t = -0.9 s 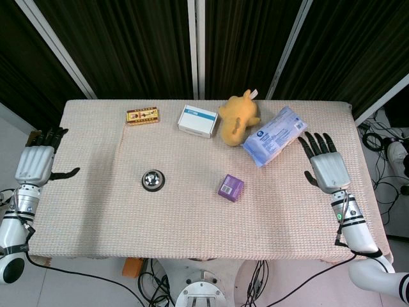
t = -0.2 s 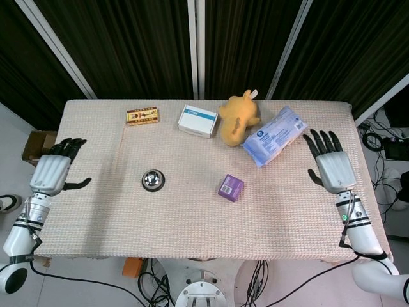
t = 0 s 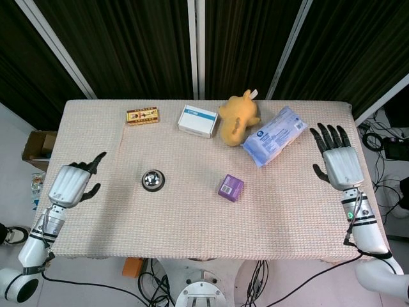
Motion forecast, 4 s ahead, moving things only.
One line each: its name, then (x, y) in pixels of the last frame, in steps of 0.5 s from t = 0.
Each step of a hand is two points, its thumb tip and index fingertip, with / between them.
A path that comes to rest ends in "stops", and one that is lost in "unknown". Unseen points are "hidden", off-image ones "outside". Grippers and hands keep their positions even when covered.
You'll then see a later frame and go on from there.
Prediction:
left robot hand: (100, 184)/(105, 153) (105, 191)/(116, 169) (130, 191)/(142, 169) (137, 193)/(149, 174) (136, 195)/(151, 174) (137, 196)/(152, 176) (137, 195)/(151, 176) (135, 192)/(149, 172) (133, 188)/(146, 167)
right robot hand: (314, 165)/(311, 129) (322, 163)/(321, 126) (325, 164)/(323, 127) (323, 164)/(321, 128) (323, 165)/(321, 128) (323, 165)/(321, 129) stops

